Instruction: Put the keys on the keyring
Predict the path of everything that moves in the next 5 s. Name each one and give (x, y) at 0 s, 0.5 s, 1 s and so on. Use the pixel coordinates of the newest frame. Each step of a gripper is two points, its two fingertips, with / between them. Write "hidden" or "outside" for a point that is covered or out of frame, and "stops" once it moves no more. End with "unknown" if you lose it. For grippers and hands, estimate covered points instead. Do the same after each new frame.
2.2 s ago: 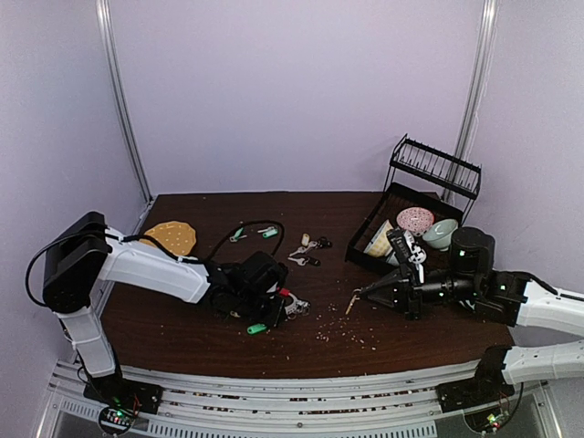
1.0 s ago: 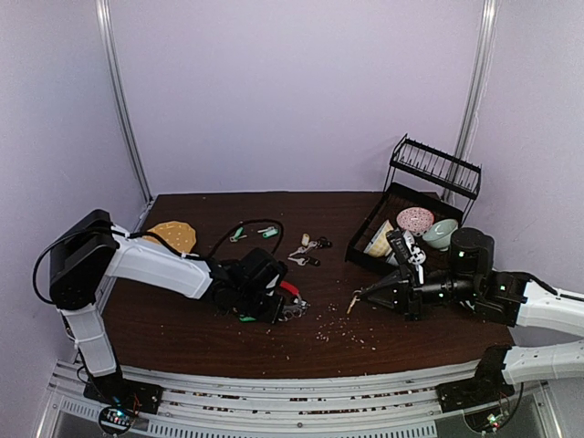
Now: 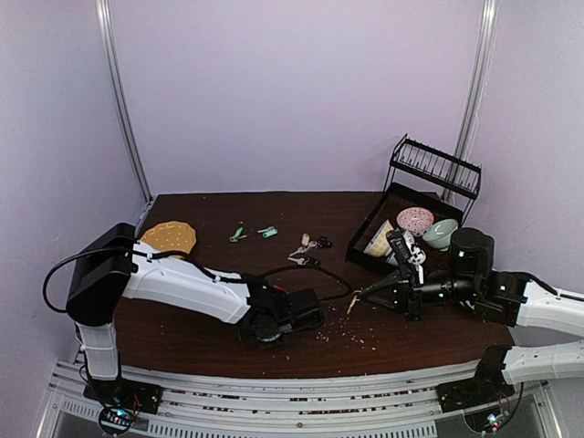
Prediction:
large keyring with red handle and tags: (276, 302) (278, 306) (278, 308) (276, 307) (275, 306) (273, 307) (280, 322) (291, 334) (309, 326) (314, 322) (319, 318)
key with yellow tag: (352, 301) (352, 302) (352, 302) (352, 302) (352, 302) (351, 303) (335, 315) (326, 316) (325, 314) (327, 306) (330, 298)
left gripper: (278, 339)/(265, 342) (277, 332)/(266, 338) (278, 335)/(269, 342) (283, 341)/(275, 347) (283, 339)/(277, 345) (278, 336)/(271, 341) (274, 325)/(269, 329) (287, 320)/(285, 324) (306, 307)/(304, 311) (308, 300)/(307, 304) (308, 293)/(308, 297)
right gripper: (359, 292)/(360, 296) (359, 292)/(360, 296) (359, 292)/(360, 296) (358, 293)/(359, 296) (358, 293)/(359, 297) (357, 294)/(358, 297) (341, 304)/(342, 308) (330, 306)/(331, 310) (328, 304)/(329, 308) (332, 297)/(333, 300) (335, 289)/(336, 293)

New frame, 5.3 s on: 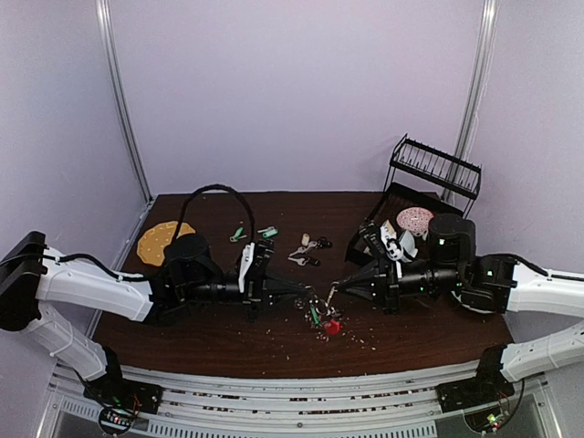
large keyring with red handle and tags: (322, 316) (308, 330) (306, 333) (273, 315) (278, 330) (285, 338) stops
key with yellow tag: (332, 293) (332, 294) (333, 295) (332, 296) (332, 297) (332, 298) (331, 301) (332, 303) (333, 305) stops
left gripper: (308, 288)/(308, 292) (310, 303)/(309, 307) (303, 316)/(300, 320) (276, 310)/(270, 314) (281, 338)/(269, 340) (286, 353)/(272, 355) (290, 351)/(275, 354) (288, 346)/(276, 351) (278, 339)/(272, 345) (265, 337)/(261, 345) (260, 325)/(253, 336)
right gripper: (338, 284)/(339, 287) (337, 285)/(338, 289) (339, 287)/(339, 290) (338, 288)/(338, 292) (337, 290)/(338, 294) (337, 291)/(338, 295) (336, 293)/(337, 296) (337, 295)/(337, 299) (338, 297)/(339, 301) stops

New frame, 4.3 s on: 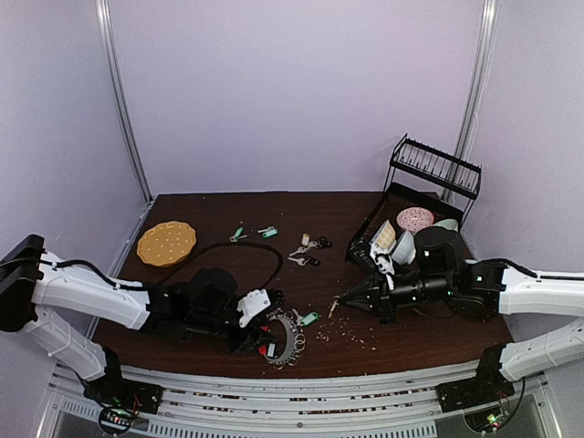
large keyring with red handle and tags: (284, 337) (284, 337) (291, 333) (291, 333) (292, 335) (292, 327) (305, 290) stops
key with yellow tag: (334, 306) (331, 310) (333, 308) (336, 304) (337, 304) (339, 303) (344, 299) stops
left gripper: (273, 335)/(270, 342) (258, 338)/(251, 347) (262, 311)/(256, 322) (286, 314)/(276, 326) (288, 317)/(275, 329) (289, 309)/(271, 321) (315, 275)/(299, 285) (310, 276)/(295, 288) (309, 301)/(295, 315) stops
right gripper: (339, 298)/(339, 302) (336, 302)/(337, 306) (337, 299)/(338, 303) (341, 296)/(342, 300) (342, 296)/(343, 299) (344, 295)/(345, 299) (350, 290)/(351, 294) stops

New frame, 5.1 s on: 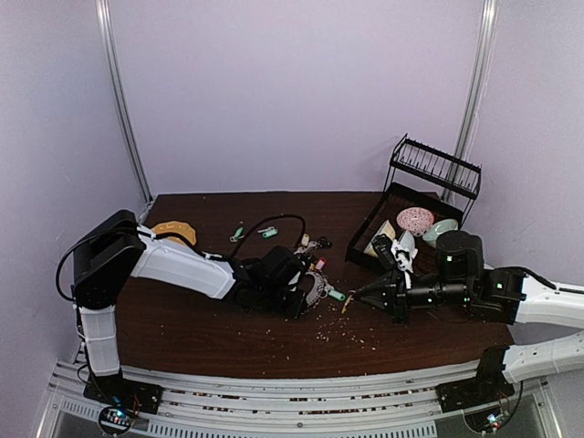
large keyring with red handle and tags: (307, 287) (306, 290) (306, 292) (305, 293) (309, 296) stops
left gripper: (306, 305)/(297, 318) (306, 308)/(296, 320) (304, 314)/(290, 323) (302, 320)/(284, 325) (304, 328)/(283, 333) (301, 333)/(282, 339) (288, 330)/(280, 340) (290, 325)/(281, 339) (292, 322)/(282, 337) (290, 320)/(280, 335) (288, 315)/(278, 327)

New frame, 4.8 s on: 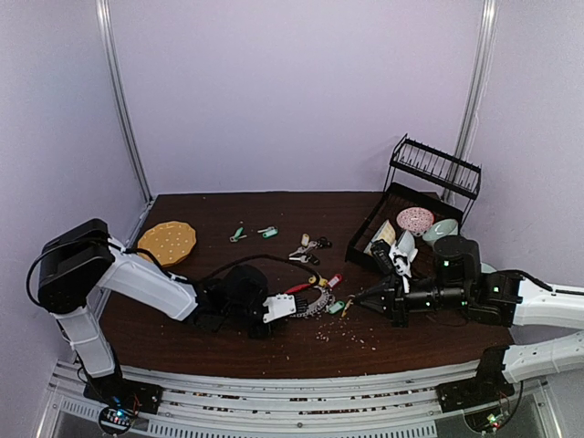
large keyring with red handle and tags: (310, 298) (310, 298) (310, 298) (309, 298) (326, 290) (339, 298) (346, 304) (354, 288) stops
key with yellow tag: (348, 306) (348, 306) (348, 306) (348, 306) (341, 308) (333, 301) (336, 299) (340, 292) (337, 281) stops
left gripper: (287, 316)/(276, 329) (292, 312)/(281, 320) (292, 312)/(281, 320) (289, 305)/(282, 313) (308, 288)/(306, 293) (318, 276)/(317, 280) (328, 284)/(327, 288) (332, 266)/(331, 269) stops
right gripper: (353, 297)/(354, 301) (353, 297)/(354, 301) (353, 297)/(354, 301) (353, 297)/(354, 301) (346, 301)/(347, 304) (339, 293)/(340, 297) (343, 284)/(344, 288) (347, 280)/(348, 284) (343, 271)/(344, 274) (342, 266)/(343, 270) (341, 264)/(342, 267)

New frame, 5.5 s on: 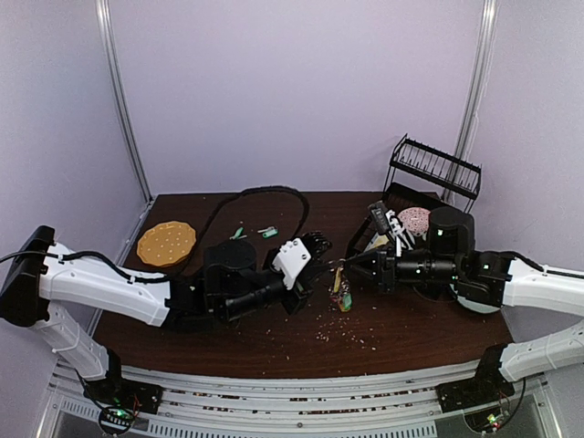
large keyring with red handle and tags: (341, 289) (330, 317) (304, 302) (298, 288) (305, 315) (306, 315) (307, 314) (312, 311) stops
key with yellow tag: (339, 276) (340, 283) (348, 285) stops
left gripper: (331, 265)/(330, 268) (326, 284)/(324, 288) (289, 289)/(286, 294) (284, 310)/(281, 316) (287, 327)/(283, 332) (288, 330)/(284, 336) (291, 329)/(286, 336) (291, 328)/(283, 339) (292, 326)/(284, 338) (291, 323)/(286, 334) (305, 319)/(295, 330)
right gripper: (344, 261)/(345, 265) (347, 272)/(348, 276) (354, 271)/(355, 275) (353, 273)/(354, 277) (353, 276)/(354, 279) stops

